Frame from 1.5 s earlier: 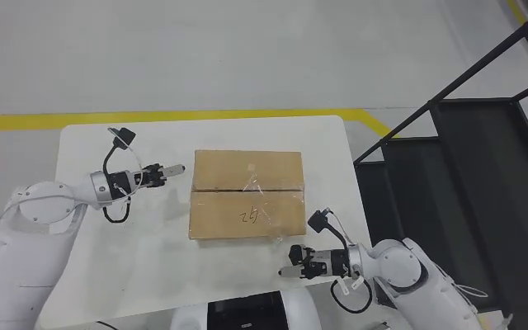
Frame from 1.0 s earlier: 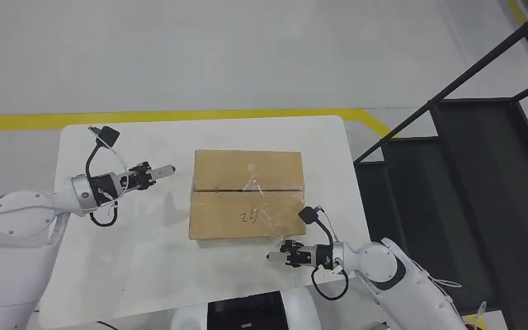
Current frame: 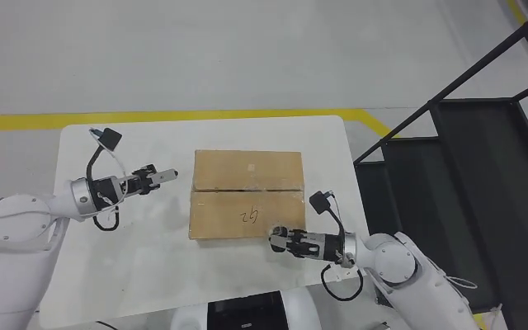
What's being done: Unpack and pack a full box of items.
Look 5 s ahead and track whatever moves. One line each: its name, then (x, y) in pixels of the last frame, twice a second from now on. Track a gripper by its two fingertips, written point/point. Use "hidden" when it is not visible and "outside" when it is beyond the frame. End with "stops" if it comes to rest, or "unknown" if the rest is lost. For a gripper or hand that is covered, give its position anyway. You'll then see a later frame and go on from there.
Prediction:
clear packing tape strip: (280, 203) (274, 198) (267, 193) (261, 188) (260, 189) (254, 189) (250, 189) (248, 187) stops
robot's left gripper: (164, 174)/(176, 174) (179, 171)/(185, 172) (209, 189)/(209, 186) (206, 187)/(209, 178) (200, 190)/(197, 167) (202, 185)/(198, 163) (182, 178)/(172, 153) (184, 182)/(178, 157) (172, 183)/(178, 160) (182, 181)/(188, 160) (189, 173)/(193, 155)
robot's right gripper: (268, 239)/(268, 239) (239, 214)/(239, 214) (228, 214)/(228, 213) (226, 209)/(226, 209) (218, 206)/(218, 206) (217, 204)/(222, 196) (199, 217)/(209, 179) (199, 205)/(211, 177) (223, 209)/(232, 177) (247, 207)/(255, 177) (255, 208)/(264, 178)

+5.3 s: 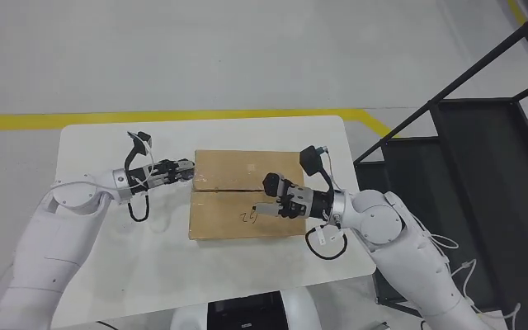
brown cardboard box: (248, 196) (248, 196) (247, 196) (247, 196) (246, 195) (245, 194) (245, 194) (248, 196) (252, 201) (257, 208) (257, 214)
clear packing tape strip: (247, 185) (248, 183) (253, 184) (254, 184) (255, 184) (257, 186) (261, 187) (265, 189) (269, 194) (274, 202) (271, 212)
robot's left gripper: (194, 168)/(195, 163) (199, 164)/(199, 164) (218, 168)/(218, 168) (229, 173)/(229, 172) (214, 168)/(214, 168) (190, 175)/(200, 162) (176, 176)/(190, 162) (188, 181)/(200, 166) (213, 190)/(227, 184) (210, 182)/(218, 181) (214, 187)/(219, 186)
robot's right gripper: (255, 211)/(265, 182) (252, 217)/(266, 190) (248, 212)/(270, 193) (247, 212)/(270, 194) (246, 205)/(267, 188) (222, 199)/(244, 180) (221, 194)/(235, 183) (230, 181)/(231, 181) (242, 178)/(242, 178) (258, 182)/(258, 182) (236, 202)/(236, 202)

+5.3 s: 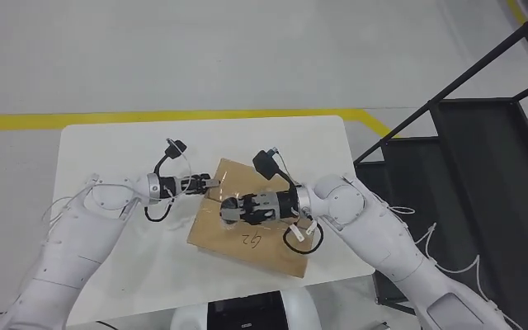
clear packing tape strip: (266, 219) (263, 222) (263, 222) (260, 221) (256, 217) (251, 212) stops
robot's left gripper: (214, 184)/(219, 183) (204, 169)/(205, 169) (176, 162)/(185, 153) (156, 165)/(162, 153) (154, 169)/(160, 156) (154, 172)/(158, 159) (144, 170)/(147, 157) (162, 167)/(164, 159) (215, 202)/(224, 202) (199, 181)/(210, 174) (200, 186)/(211, 179)
robot's right gripper: (219, 215)/(219, 215) (221, 213)/(221, 213) (222, 210)/(222, 210) (216, 211)/(216, 210) (211, 204)/(218, 197) (201, 202)/(215, 183) (184, 205)/(198, 188) (225, 224)/(231, 201) (245, 227)/(256, 217) (268, 229)/(277, 220) (278, 227)/(285, 217)

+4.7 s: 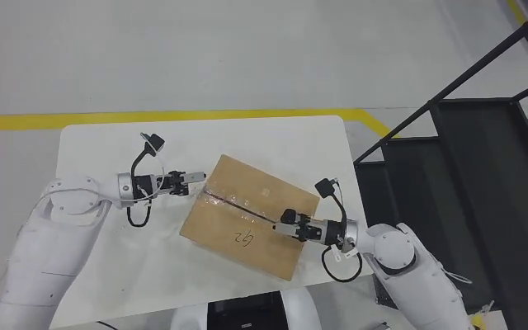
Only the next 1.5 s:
clear packing tape strip: (250, 212) (252, 212) (261, 216) (261, 216)
robot's left gripper: (193, 184)/(204, 176) (204, 187)/(214, 179) (207, 180)/(215, 171) (174, 156)/(174, 144)
robot's right gripper: (275, 229)/(282, 219) (279, 227)/(286, 217) (285, 224)/(290, 211) (316, 195)/(320, 182)

